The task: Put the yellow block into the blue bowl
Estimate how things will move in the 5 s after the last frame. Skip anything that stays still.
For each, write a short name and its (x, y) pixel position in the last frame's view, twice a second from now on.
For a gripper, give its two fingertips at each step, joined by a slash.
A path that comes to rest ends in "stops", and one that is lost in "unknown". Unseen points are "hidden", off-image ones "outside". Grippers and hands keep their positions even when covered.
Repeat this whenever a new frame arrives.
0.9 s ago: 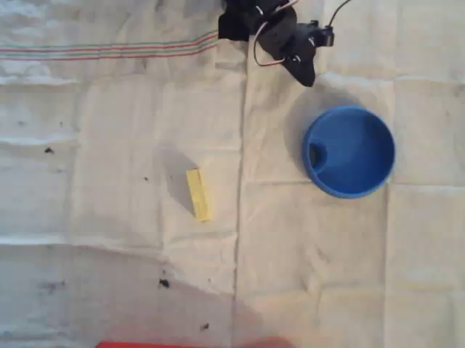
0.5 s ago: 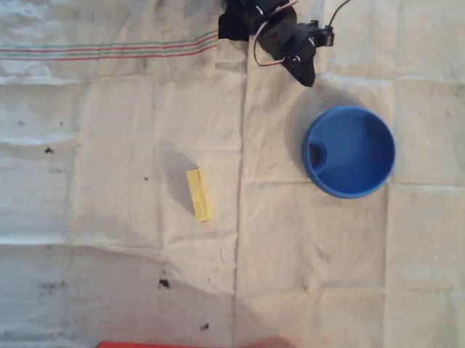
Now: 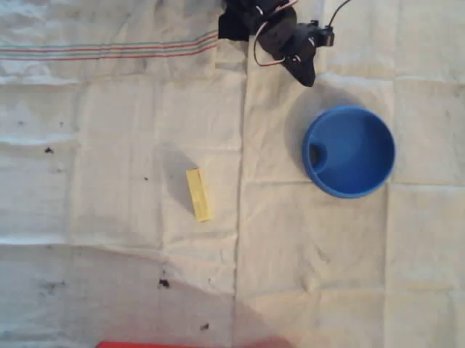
gripper: (307, 84)/(307, 84) (314, 86)/(314, 86) (303, 103)/(303, 103) (256, 124)/(256, 124) (223, 144)/(223, 144) (205, 187)/(205, 187) (197, 182)/(197, 182) (184, 185)/(186, 185) (185, 186)/(208, 185) (174, 196)/(197, 196) (176, 195)/(199, 195)

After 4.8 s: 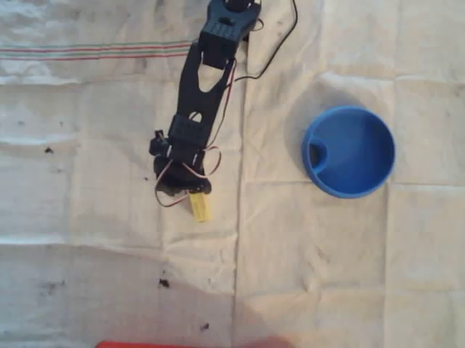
yellow block: (198, 195) (196, 195) (197, 197) (223, 202) (288, 188) (316, 169) (344, 150) (349, 145) stops
gripper: (176, 195)/(199, 195) (179, 189)/(201, 189) (184, 190)/(189, 191) (210, 198)/(215, 200) (292, 173)/(297, 173) (339, 143)/(345, 142) (343, 135)/(349, 134) (342, 135)/(361, 134) (338, 132)/(338, 132) (329, 90)/(329, 90) (307, 70)/(307, 70)

